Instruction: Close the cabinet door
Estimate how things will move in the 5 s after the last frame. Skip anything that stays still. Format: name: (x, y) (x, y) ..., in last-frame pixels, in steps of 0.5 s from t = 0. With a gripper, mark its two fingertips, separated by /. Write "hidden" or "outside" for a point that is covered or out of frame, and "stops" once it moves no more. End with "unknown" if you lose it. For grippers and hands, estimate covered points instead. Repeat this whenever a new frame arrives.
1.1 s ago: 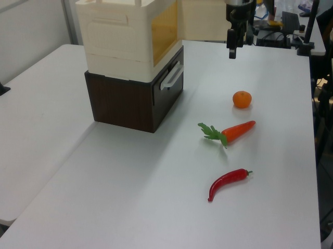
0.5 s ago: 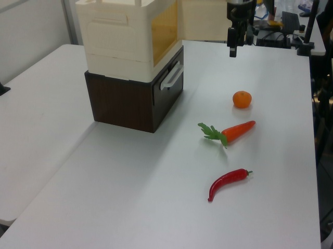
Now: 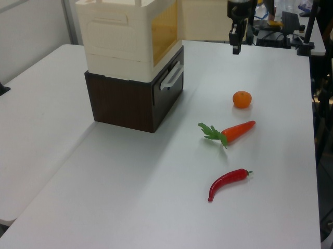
cream cabinet door: (214, 20) (214, 20) (214, 20) (214, 20) (214, 20) (208, 26) (179, 33) (167, 33) stops
gripper: (238, 53)/(236, 55) (235, 42)/(235, 42) (226, 2)/(226, 2) outside (220, 2)/(220, 2) (205, 5)/(205, 5) (181, 11)/(181, 11) (180, 12)/(179, 12) (201, 36)/(200, 36) (234, 49)/(233, 50) (240, 45)/(236, 53)

